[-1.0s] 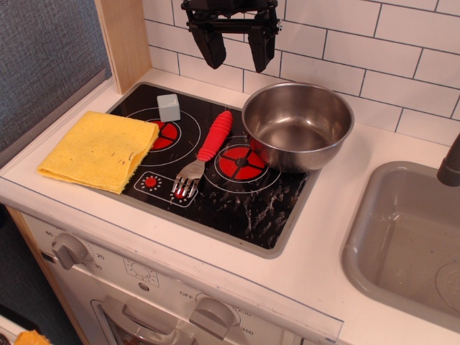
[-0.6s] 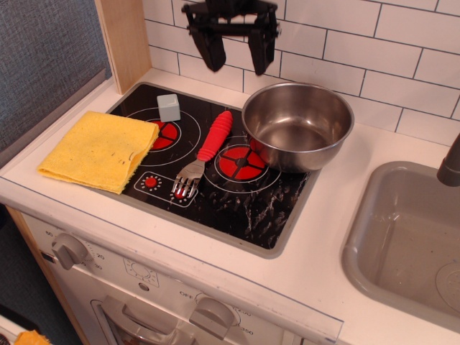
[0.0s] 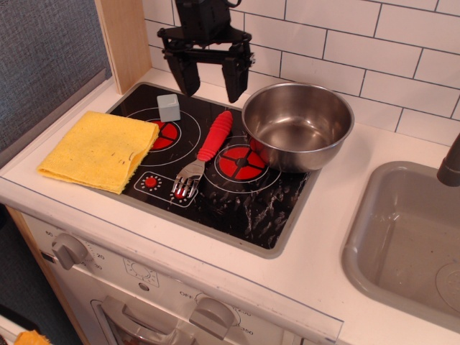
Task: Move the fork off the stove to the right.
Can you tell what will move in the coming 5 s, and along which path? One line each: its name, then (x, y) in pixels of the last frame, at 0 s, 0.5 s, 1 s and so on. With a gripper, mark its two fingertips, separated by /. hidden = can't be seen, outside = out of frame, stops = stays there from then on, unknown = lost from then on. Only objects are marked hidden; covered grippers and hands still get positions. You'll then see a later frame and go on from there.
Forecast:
fork with red handle: (206, 153) (206, 153) (206, 153) (205, 153) (202, 150) (200, 150) (188, 143) (203, 124) (247, 147) (277, 191) (292, 217)
black robot gripper: (189, 95)/(234, 101) (173, 119)/(217, 128) (181, 140)/(224, 151) (187, 155)/(223, 165) (190, 152)/(211, 158) (189, 152)/(210, 158) (178, 142)/(198, 148) (191, 123)/(214, 127) (236, 144)/(259, 149) (266, 195)/(291, 202) (280, 221)/(304, 227)

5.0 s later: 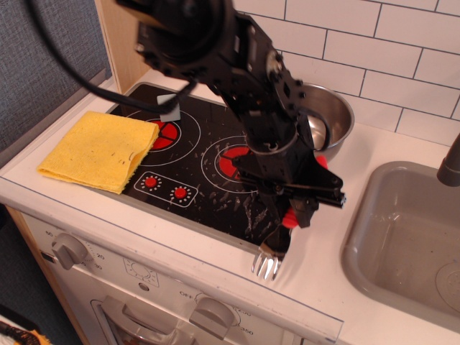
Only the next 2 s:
fork with red handle: (292, 217) (297, 218) (304, 226) stops
black robot gripper: (280, 221)/(304, 227) (279, 219)/(310, 227) (269, 210)/(321, 224) (259, 166)/(313, 181) (233, 98)/(292, 106)

